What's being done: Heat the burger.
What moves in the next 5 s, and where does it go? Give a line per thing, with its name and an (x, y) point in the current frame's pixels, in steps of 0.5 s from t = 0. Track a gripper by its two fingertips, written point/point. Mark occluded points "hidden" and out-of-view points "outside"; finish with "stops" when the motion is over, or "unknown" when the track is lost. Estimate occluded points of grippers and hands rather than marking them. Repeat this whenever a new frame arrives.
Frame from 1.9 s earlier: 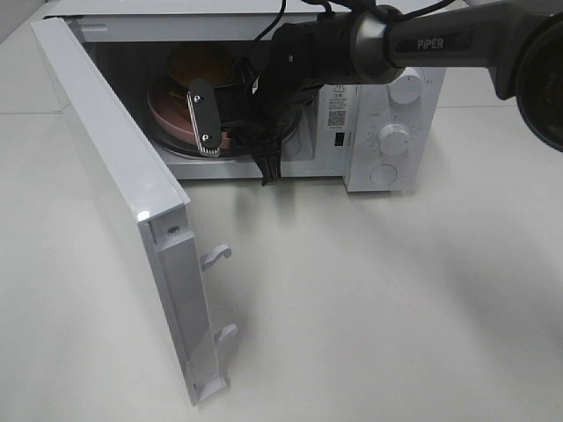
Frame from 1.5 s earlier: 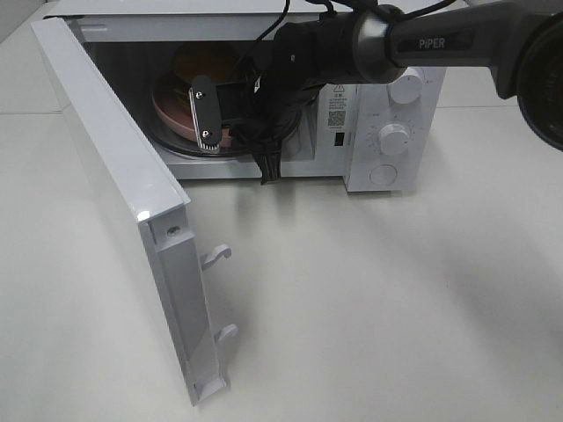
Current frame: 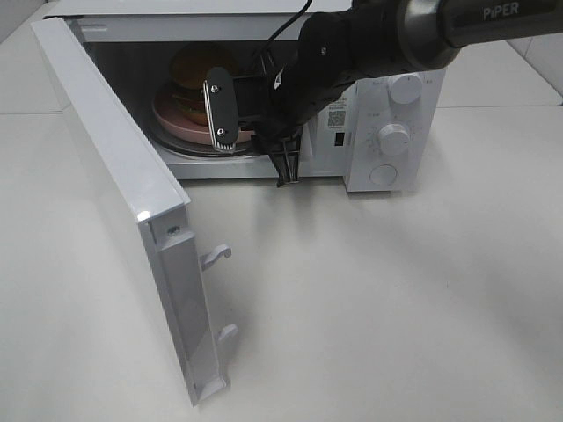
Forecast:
right gripper: (250, 110)/(255, 147) (267, 109)/(264, 154) (284, 108)/(274, 161) (384, 119)/(353, 159) (486, 128)/(439, 154) outside outside outside outside outside outside

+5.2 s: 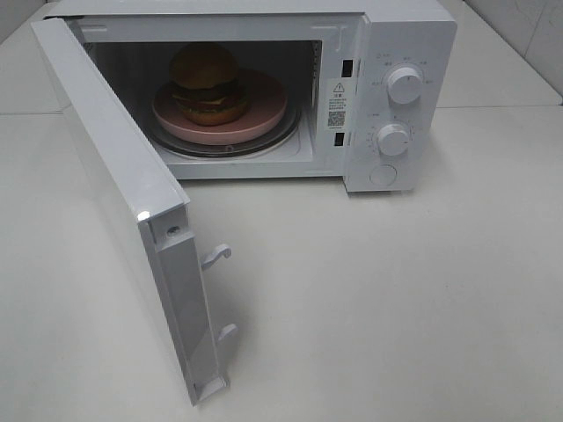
white microwave door: (128, 197) (128, 197) (128, 197) (128, 197) (128, 197) (128, 197) (152, 185) (183, 157) (209, 123) (209, 114) (209, 109)
left gripper: outside outside outside outside outside (11, 119)/(18, 133) (81, 121)/(86, 135) (146, 109)/(151, 122) (212, 89)/(217, 100) (256, 70)/(261, 82) (301, 65)/(306, 76)

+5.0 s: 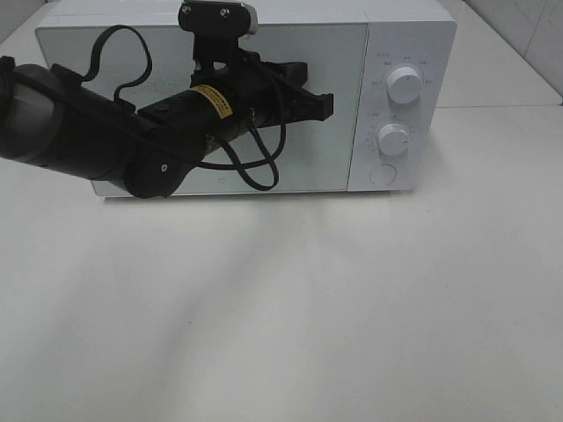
left gripper: (301, 65)/(306, 76) (318, 94)/(324, 102) (299, 151)/(312, 160) (177, 199)/(189, 208) (0, 236)/(2, 243) outside outside outside outside outside outside

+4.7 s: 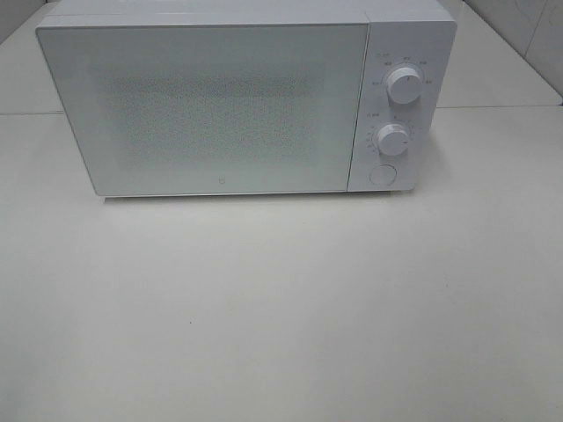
right gripper: outside outside outside outside outside outside outside outside outside (557, 80)/(523, 78) (525, 104)/(488, 99)

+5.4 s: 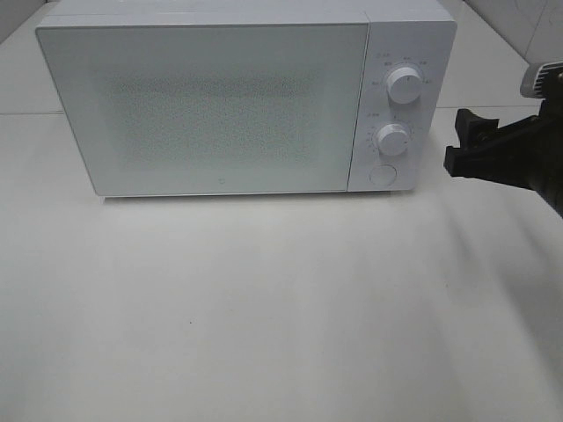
right gripper: (495, 123)/(461, 113) (457, 134)/(418, 129) (419, 145)/(375, 144) (412, 134)/(366, 133) (412, 131)/(359, 131) (412, 133)/(355, 132) (413, 134)/(355, 136) (410, 136)/(367, 139) (402, 143)/(379, 135) (393, 150)/(386, 128) (383, 153)/(392, 124)

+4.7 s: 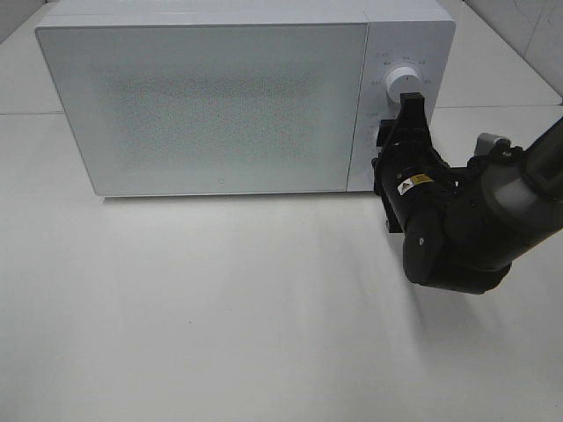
right gripper: (388, 154)/(389, 125) (380, 155)/(389, 123) (375, 159)/(383, 123) (369, 167)/(376, 121) (376, 176)/(385, 116) (387, 145)/(383, 92) (405, 85)/(382, 75) (441, 40)/(403, 67) (497, 11)/(453, 48) outside outside

